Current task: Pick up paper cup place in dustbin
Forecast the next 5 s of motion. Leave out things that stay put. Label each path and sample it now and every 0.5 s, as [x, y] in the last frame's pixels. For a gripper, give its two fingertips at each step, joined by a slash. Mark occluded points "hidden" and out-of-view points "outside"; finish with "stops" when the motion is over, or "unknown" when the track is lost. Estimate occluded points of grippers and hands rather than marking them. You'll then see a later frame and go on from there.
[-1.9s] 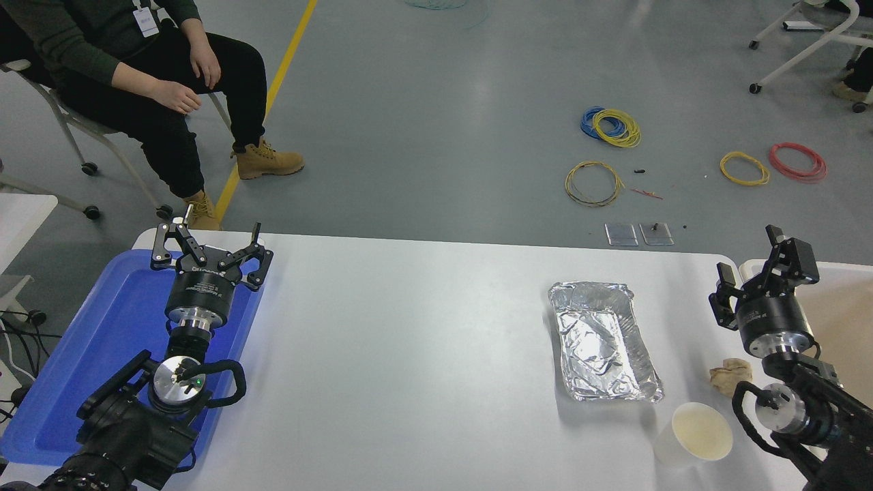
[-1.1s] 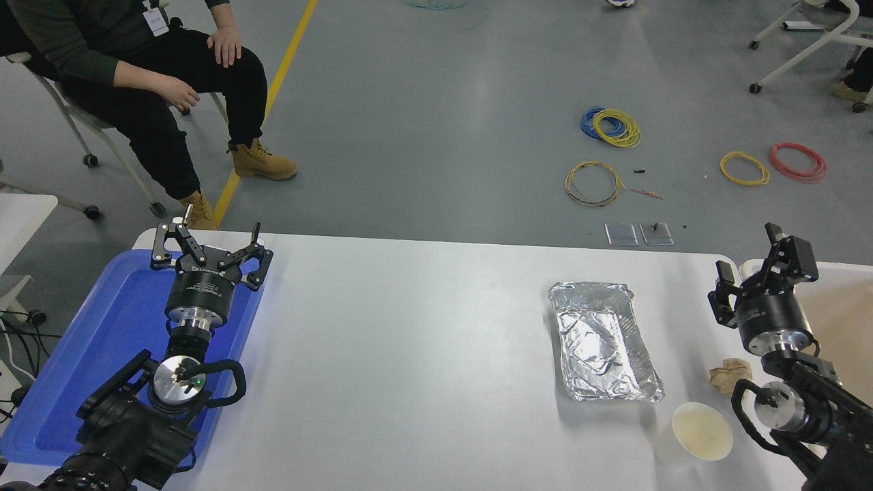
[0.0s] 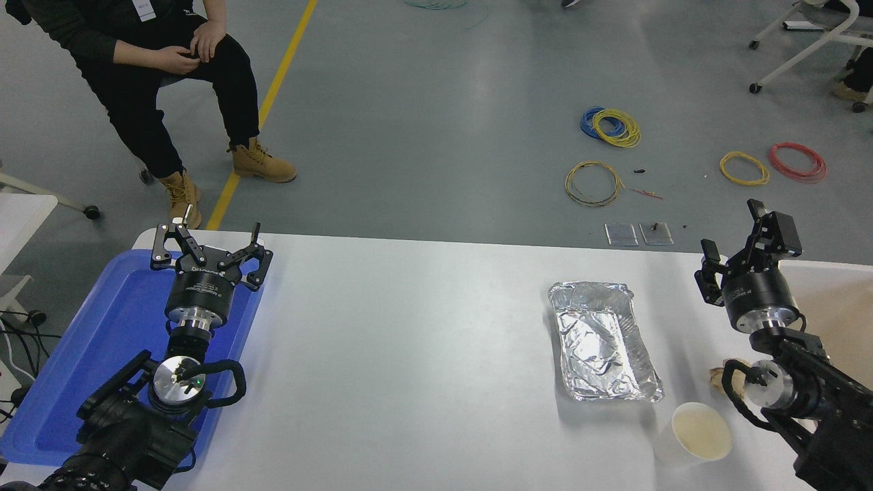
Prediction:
robot's right gripper: [748, 203]/[705, 239] [746, 189]/[703, 226] [723, 138]/[692, 182] [673, 157]/[682, 202] [671, 200]/[717, 226] [683, 222]/[743, 240] [694, 276]/[763, 284] [688, 326]/[757, 327] [708, 371]/[775, 372] [708, 417]/[771, 418] [701, 441]/[760, 442]

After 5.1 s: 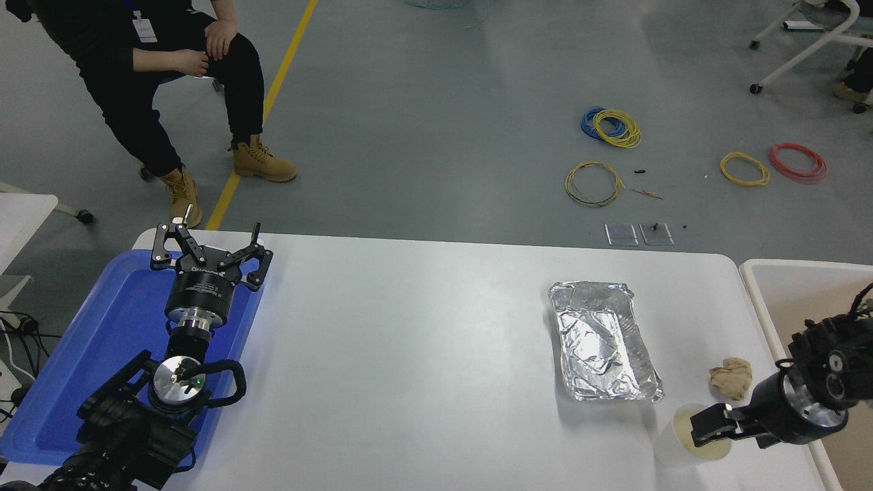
white paper cup: [693, 436] [693, 436] [705, 431] [717, 405] [755, 341] [770, 294] [782, 259] [792, 235] [832, 217] [868, 225] hidden
robot's right gripper: [701, 442]/[758, 443] [716, 440]/[730, 439] [721, 434]/[721, 434] [741, 399]/[741, 399] [773, 347]/[773, 347] [793, 286]/[793, 286] [803, 262]/[803, 262] [811, 237]/[811, 237] outside outside outside

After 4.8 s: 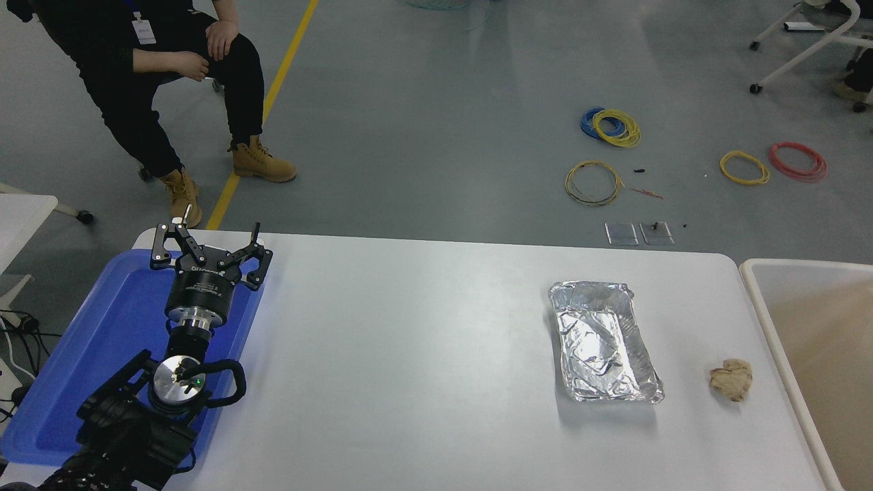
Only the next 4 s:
white paper cup: hidden [870, 299] [861, 348] [853, 362] hidden hidden hidden hidden hidden
robot's right gripper: outside outside outside [869, 353]/outside [868, 336]/outside [842, 256]/outside [767, 181]/[827, 200] [710, 172]/[768, 191] [659, 235]/[721, 250]

